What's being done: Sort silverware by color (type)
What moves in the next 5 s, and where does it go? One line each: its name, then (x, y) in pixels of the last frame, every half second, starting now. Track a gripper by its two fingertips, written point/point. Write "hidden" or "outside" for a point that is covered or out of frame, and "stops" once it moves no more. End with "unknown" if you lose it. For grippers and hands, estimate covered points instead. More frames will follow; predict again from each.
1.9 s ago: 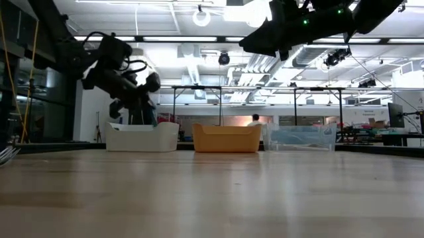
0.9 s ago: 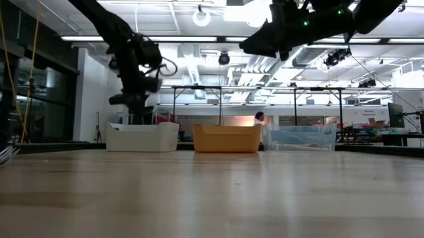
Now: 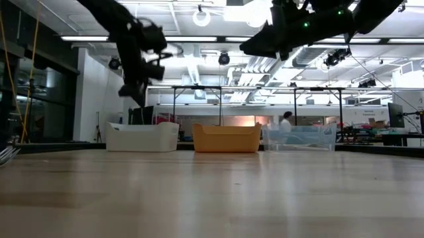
white-handled fork: (4, 157) (4, 157) (4, 157) (4, 157) (23, 160) (81, 163) (157, 161) (174, 160) (174, 160) (175, 150) (178, 138)
robot's left gripper: (143, 106)/(143, 107) (106, 90)/(106, 90) outside outside outside (140, 153)/(140, 153) (184, 136)/(184, 134) (184, 121)/(176, 119) (180, 162)/(172, 163) (173, 162)/(173, 162) (188, 132)/(188, 132)
robot's right gripper: (240, 48)/(242, 51) (243, 54)/(243, 55) (243, 56)/(243, 56) (243, 56)/(243, 56) (244, 63)/(244, 63) (245, 68)/(245, 68) (248, 73)/(248, 73) (249, 76)/(249, 76) (249, 76)/(249, 76) (249, 76)/(249, 76) (253, 87)/(253, 87)

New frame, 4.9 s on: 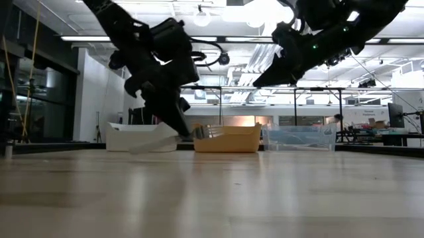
white-handled fork: (176, 139) (184, 134) (190, 130) (195, 125) (198, 122) (224, 109) (264, 86) (291, 97) (286, 107) (286, 118) (290, 137)
robot's left gripper: (186, 135)/(186, 135) (196, 125)/(196, 125) (199, 122)/(199, 122) (203, 117)/(203, 117) (206, 113)/(206, 113) (203, 108)/(202, 106) (185, 104)/(185, 102) (178, 103)/(178, 102) stops
robot's right gripper: (253, 85)/(253, 85) (241, 101)/(242, 104) (236, 96)/(234, 109) (227, 97)/(223, 111) (225, 106)/(224, 109) (231, 92)/(230, 92) (282, 60)/(282, 60) (294, 80)/(294, 80) (290, 90)/(290, 90) (291, 104)/(291, 104) (289, 109)/(292, 112)

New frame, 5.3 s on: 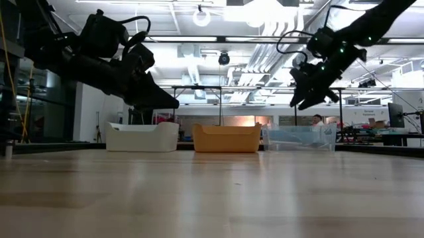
robot's left gripper: (178, 105)/(178, 104) (181, 95)/(181, 94) (179, 87)/(179, 87) (156, 82)/(156, 82) (145, 82)/(145, 82) (138, 81)/(138, 81) (128, 75)/(128, 75) (116, 68)/(116, 68) stops
robot's right gripper: (290, 106)/(297, 110) (272, 96)/(272, 97) (271, 84)/(271, 84) (300, 74)/(300, 74) (312, 68)/(312, 68) (320, 75)/(320, 75) (319, 81)/(319, 81) stops

